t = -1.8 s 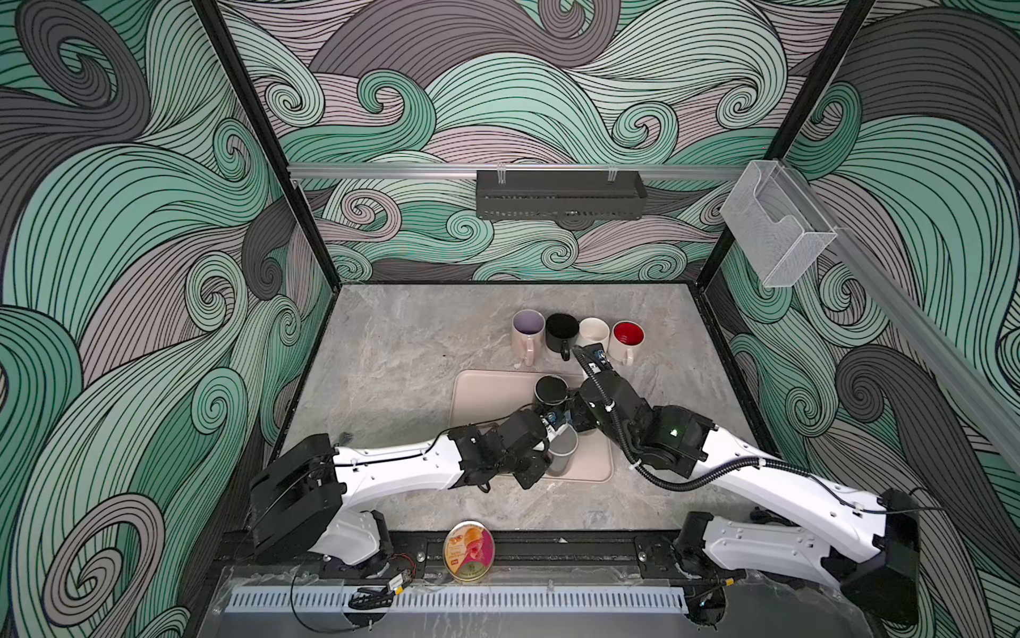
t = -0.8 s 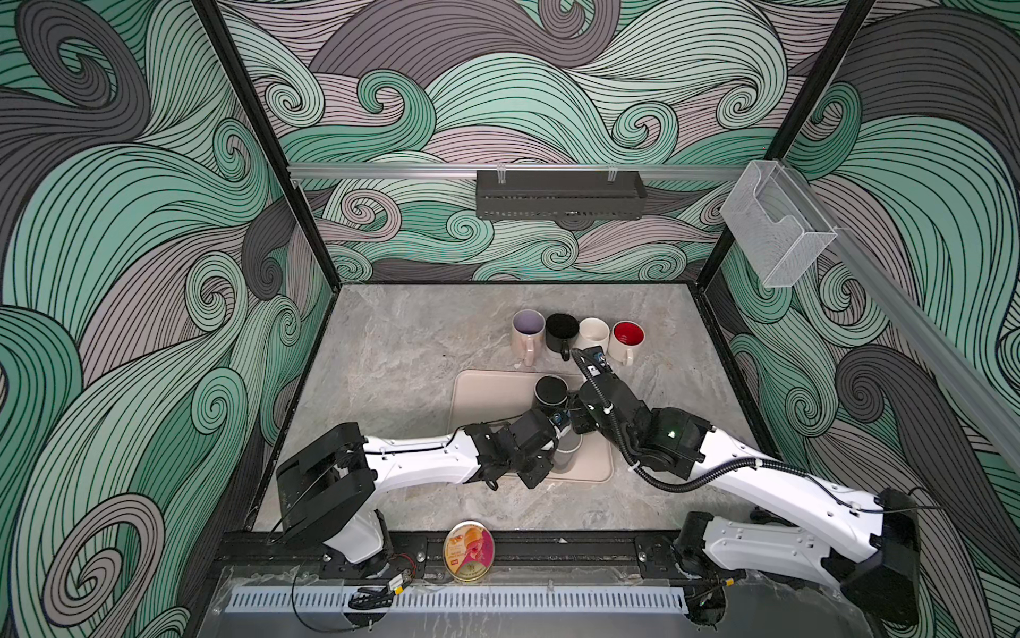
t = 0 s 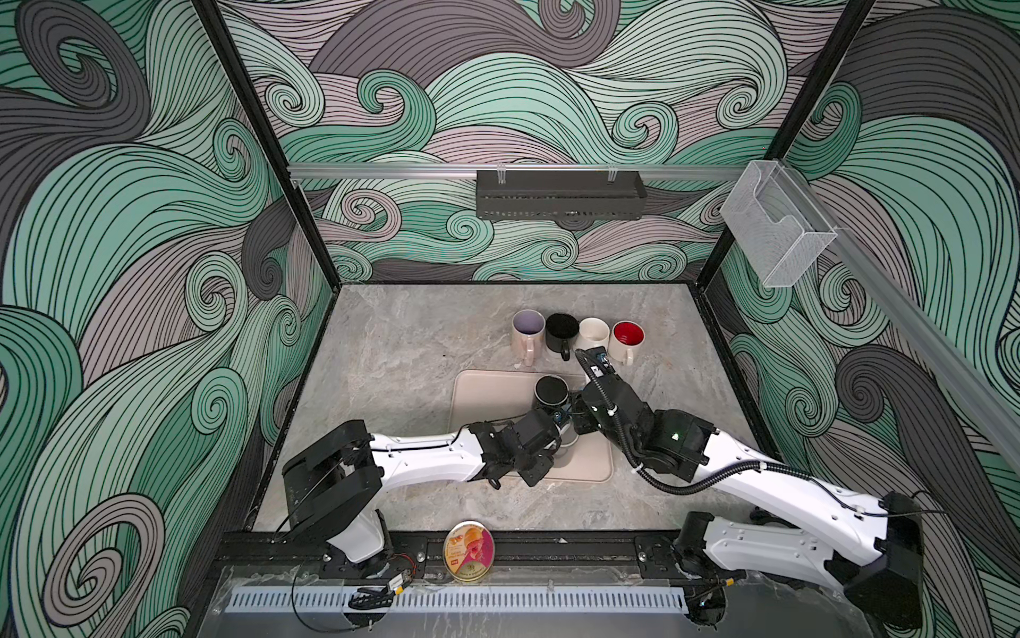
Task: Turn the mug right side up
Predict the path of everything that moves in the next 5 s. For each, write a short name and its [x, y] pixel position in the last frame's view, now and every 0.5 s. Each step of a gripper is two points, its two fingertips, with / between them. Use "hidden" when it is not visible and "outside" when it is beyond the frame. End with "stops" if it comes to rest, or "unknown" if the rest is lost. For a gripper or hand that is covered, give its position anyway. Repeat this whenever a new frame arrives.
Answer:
grey mug: [561, 445] [551, 437] [516, 403] [479, 353] [488, 341] [500, 333] [511, 325] [515, 324] [508, 315] stops
left gripper: [548, 466]/[542, 459] [537, 458]/[532, 451] [506, 434]/[499, 429] [490, 386]/[485, 381] [498, 373]/[494, 368] [507, 362]/[503, 357] [516, 352]/[513, 347] [522, 348]/[519, 343] [517, 339]/[514, 336] [516, 354]/[512, 348] [503, 376]/[498, 369]
right gripper: [577, 429]/[579, 408] [590, 424]/[588, 399] [579, 409]/[576, 388] [555, 393]/[555, 383] [545, 380]/[547, 371] [537, 367]/[540, 359] [528, 355]/[533, 347] [522, 351]/[527, 345] [517, 342]/[520, 336] [513, 340]/[516, 335] [509, 337]/[512, 332]

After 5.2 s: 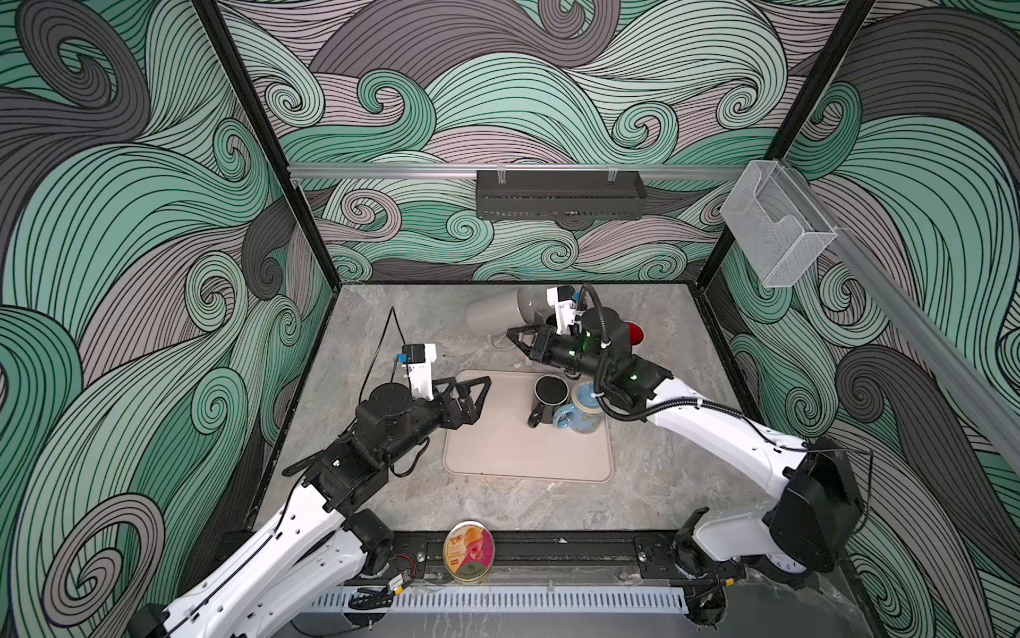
grey mug: [499, 314] [486, 314] [489, 325] [492, 330] stops
left gripper: [491, 383]/[486, 376] [491, 392]/[486, 386] [484, 394]/[480, 388] [486, 394]/[481, 389] [486, 394]/[481, 389] [486, 394]/[481, 389] [486, 394]/[481, 389] [486, 395]/[481, 390] [486, 396]/[481, 391] [485, 400]/[481, 395] [483, 411]/[480, 405]
right gripper: [507, 333]/[510, 329] [491, 340]/[496, 335] [486, 348]/[492, 345] [488, 350]/[495, 348] [490, 352]/[497, 350] [491, 353]/[498, 351] [490, 354]/[500, 352] [488, 354]/[502, 352] [490, 353]/[506, 350] [504, 362]/[521, 355] [534, 389]/[548, 377]

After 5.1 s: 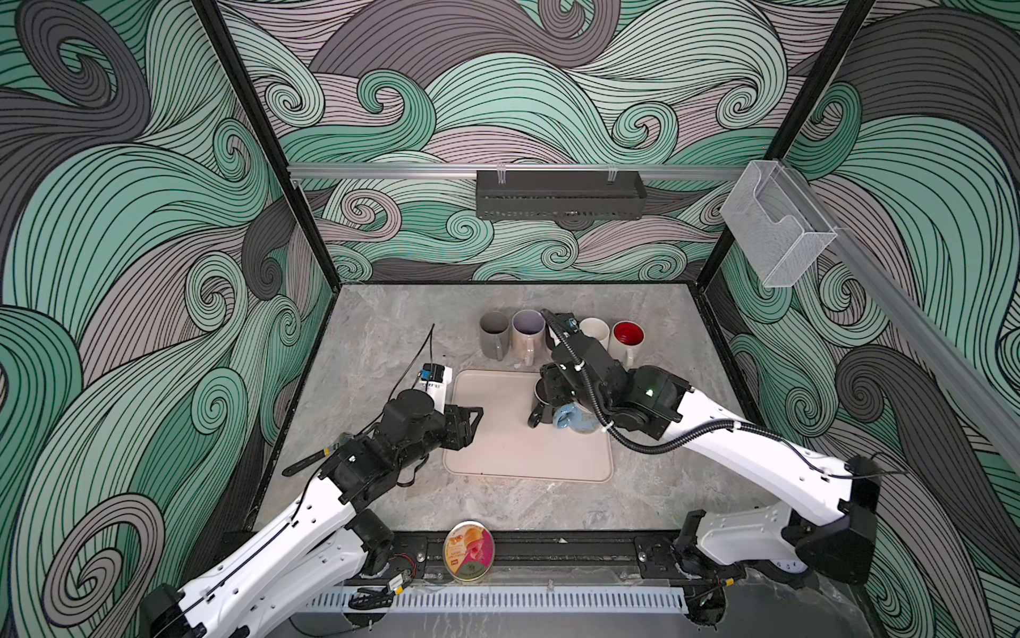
black mug with white base ring: [550, 399] [550, 399] [550, 399] [550, 399] [550, 399] [550, 399] [550, 398] [549, 398] [548, 397] [539, 391] [530, 385]
left gripper: [483, 413]/[480, 407] [494, 429]/[488, 420] [508, 436]/[499, 423] [520, 433]/[510, 417] [529, 431]/[517, 416] [538, 429]/[524, 415] [540, 428]/[527, 415] [539, 426]/[530, 417] [539, 424]/[532, 418] [533, 420]/[526, 414] [526, 416]/[520, 411]
right gripper: [540, 394]/[553, 381] [562, 426]/[566, 406] [552, 446]/[552, 423] [546, 455]/[545, 433] [554, 453]/[552, 430] [561, 450]/[560, 426] [563, 450]/[562, 426] [565, 451]/[563, 427] [566, 451]/[564, 427] [557, 443]/[556, 423] [549, 434]/[547, 419]

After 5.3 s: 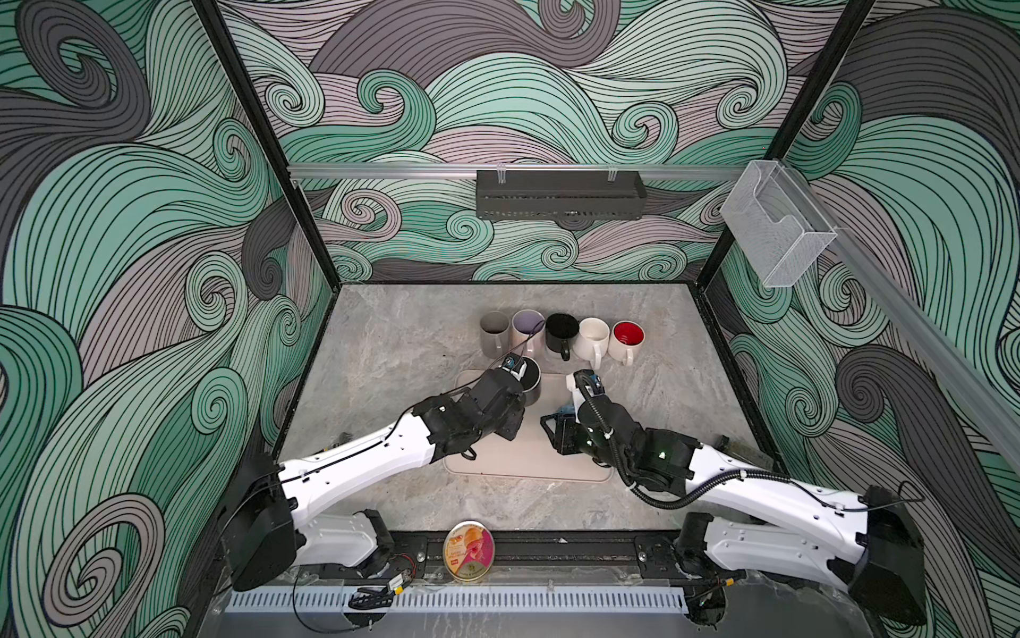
black mug with white base ring: [524, 381] [520, 362] [516, 356] [524, 352] [525, 347] [525, 343] [518, 340] [513, 337] [512, 330] [496, 329] [473, 329]
left gripper: [523, 413]/[516, 408] [524, 391]/[520, 384] [521, 383]/[516, 378] [526, 380]/[521, 375] [526, 376]/[521, 371] [525, 373]/[520, 368] [520, 375]/[515, 370] [511, 392]/[506, 387] [484, 397]/[481, 391] [473, 419]/[469, 407] [468, 425]/[465, 408]
right gripper: [543, 429]/[542, 416] [535, 416]/[539, 408] [534, 399]/[539, 392] [529, 386]/[534, 380] [526, 380]/[530, 373] [522, 375]/[527, 368] [518, 371]/[522, 367] [509, 364]/[513, 359] [512, 357]/[515, 352] [505, 357]/[510, 351] [480, 355]/[485, 350]

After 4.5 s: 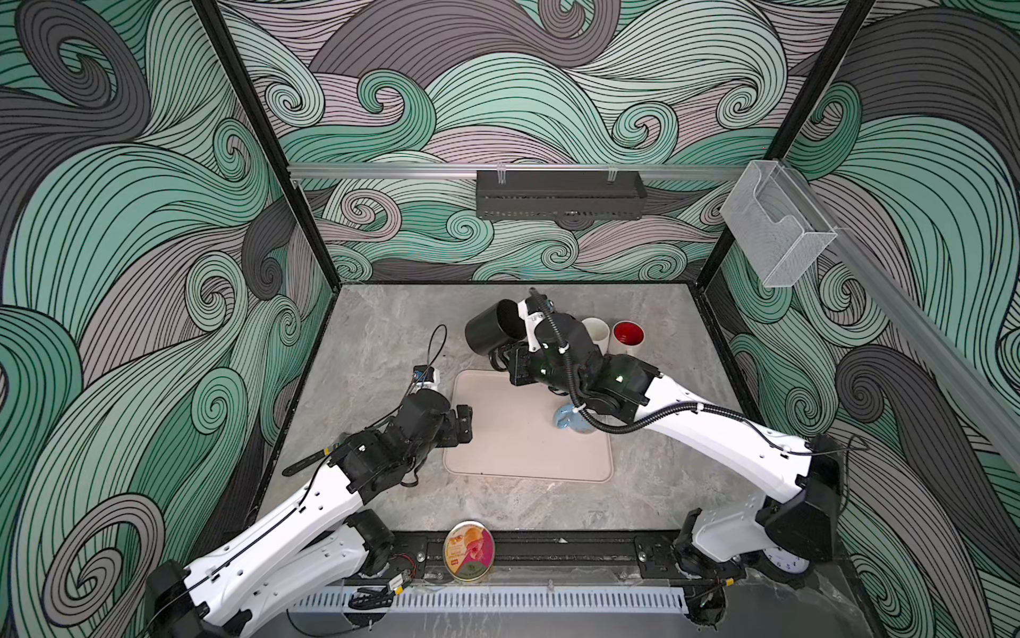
black mug with white base ring: [496, 329] [473, 329] [455, 330] [458, 334] stops
left gripper: [473, 419]/[469, 407] [468, 425]/[465, 408] [463, 430]/[462, 410] [462, 433]/[461, 413] [464, 435]/[463, 415] stops
right gripper: [505, 357]/[510, 351] [480, 355]/[485, 350] [460, 353]/[466, 350] [463, 357]/[469, 354] [466, 360]/[472, 357] [467, 360]/[473, 357] [467, 360]/[473, 357] [466, 361]/[474, 357] [463, 364]/[477, 358] [459, 365]/[477, 359] [477, 369]/[495, 362]

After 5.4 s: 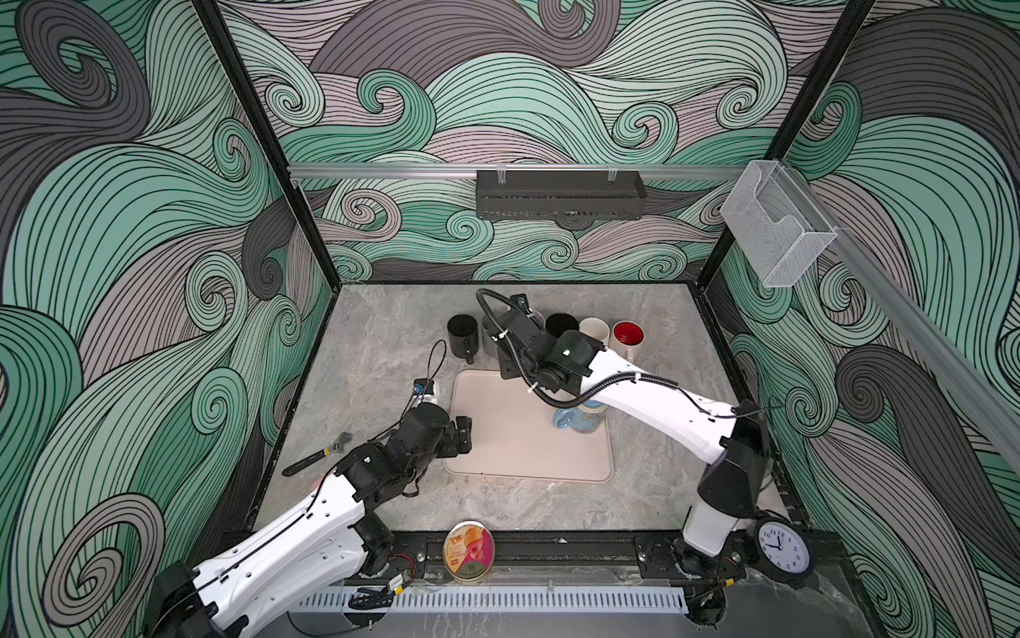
right gripper: [502, 375]/[520, 367] [532, 419]/[545, 404] [539, 421]/[552, 406] [547, 423]/[559, 407] [557, 427]/[567, 410] [563, 430]/[572, 413] [564, 429]/[575, 416] stops

